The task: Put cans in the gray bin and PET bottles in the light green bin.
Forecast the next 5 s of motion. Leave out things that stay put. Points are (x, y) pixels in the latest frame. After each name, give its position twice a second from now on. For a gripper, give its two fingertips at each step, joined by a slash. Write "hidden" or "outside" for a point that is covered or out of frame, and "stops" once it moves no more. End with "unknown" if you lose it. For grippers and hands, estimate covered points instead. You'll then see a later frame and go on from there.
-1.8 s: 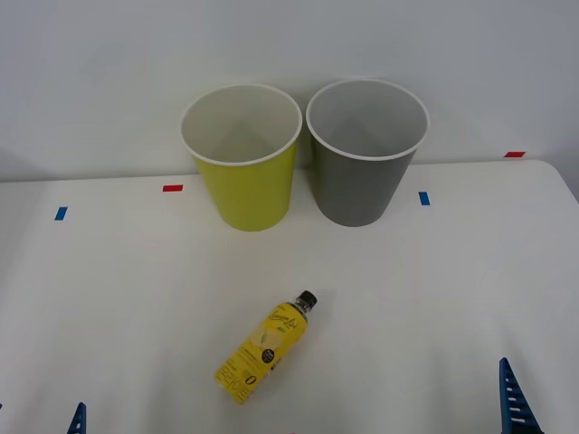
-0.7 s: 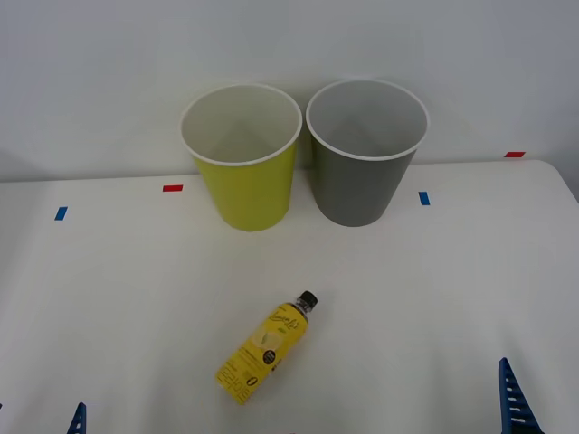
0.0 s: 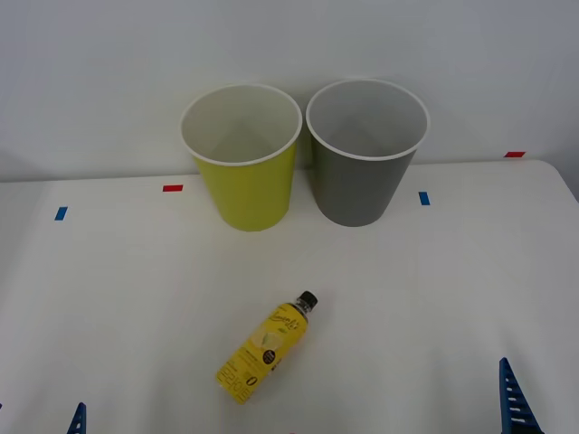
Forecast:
robot's left gripper: (78, 408)/(1, 406) (78, 408)/(1, 406) (79, 408)/(3, 406) (105, 403)/(38, 389) (134, 398)/(75, 370) (159, 384)/(108, 349) (166, 378)/(119, 340) (164, 362)/(121, 320) (178, 359)/(139, 315) (197, 363)/(160, 308) (211, 362)/(174, 307)

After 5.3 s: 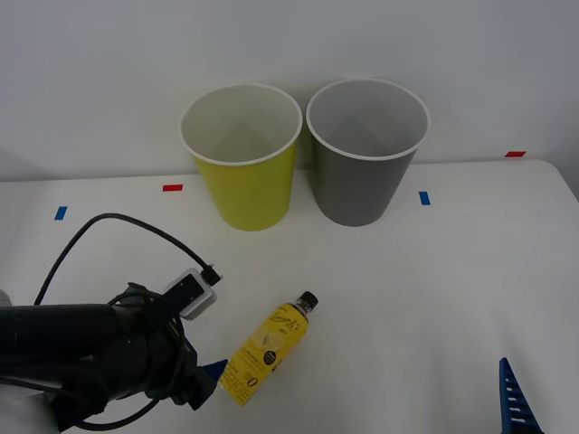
robot's left gripper: (221, 361)/(181, 308) (248, 356)/(205, 307) (256, 352)/(210, 306) (250, 353)/(203, 307) (256, 359)/(209, 312) (255, 361)/(209, 313) (260, 349)/(214, 303) (287, 336)/(239, 296) (303, 339)/(252, 301) (310, 347)/(258, 311) (306, 349)/(254, 317)

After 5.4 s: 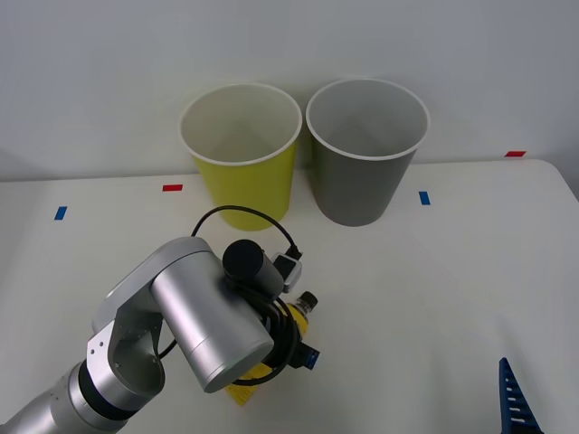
yellow PET bottle with black cap: (265, 349) (265, 349) (265, 349) (265, 349) (266, 347) (269, 341) (273, 328) (273, 304) (272, 275) (265, 247) (229, 227)
robot's left gripper: (301, 351)/(248, 321) (302, 353)/(249, 325) (299, 355)/(247, 327) (295, 355)/(243, 329) (293, 358)/(243, 330) (282, 349)/(260, 336) (280, 336)/(273, 331) (279, 307)/(271, 302) (283, 274)/(274, 269) (284, 251)/(275, 245) (257, 225)/(248, 219)

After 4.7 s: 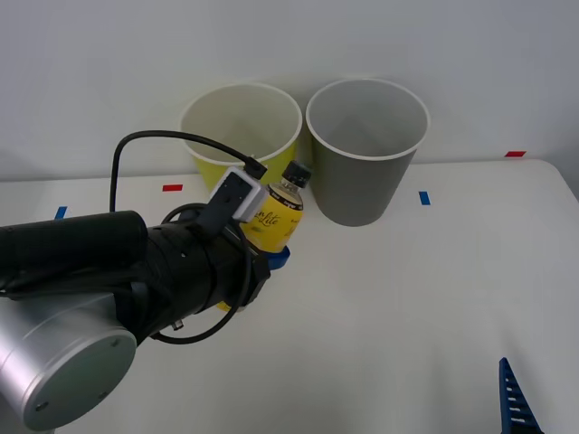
yellow PET bottle with black cap: (261, 239) (213, 221) (159, 207) (124, 169) (123, 87) (156, 53) (198, 39) (228, 30) (233, 32) (244, 147) (242, 163)
robot's left gripper: (276, 241)/(268, 234) (235, 221)/(225, 215) (177, 210)/(167, 205) (150, 176)/(139, 173) (148, 83)/(136, 79) (193, 25)/(180, 21) (237, 22)/(225, 19) (246, 26)/(235, 23) (249, 29)/(239, 26) (272, 33)/(215, 20) (279, 33)/(213, 20)

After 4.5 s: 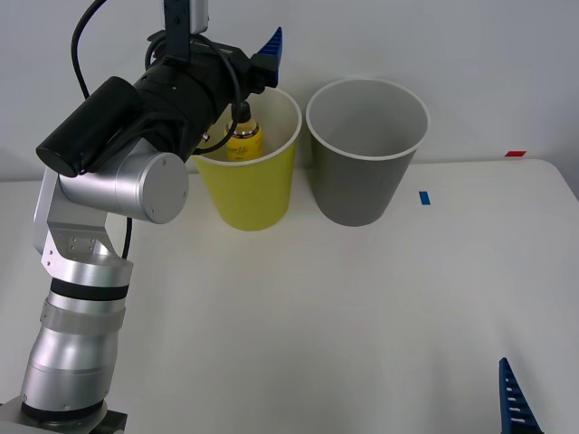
yellow PET bottle with black cap: (244, 155) (242, 164) (240, 173) (240, 179) stops
robot's left gripper: (274, 33)/(213, 20) (279, 33)/(214, 20) (279, 33)/(213, 19) (208, 46)/(128, 26) (155, 123)/(71, 101) (131, 163)/(43, 144) (116, 242)/(34, 232) (102, 283)/(18, 276) (95, 339)/(10, 335) (99, 393)/(12, 388) (94, 425)/(1, 422)

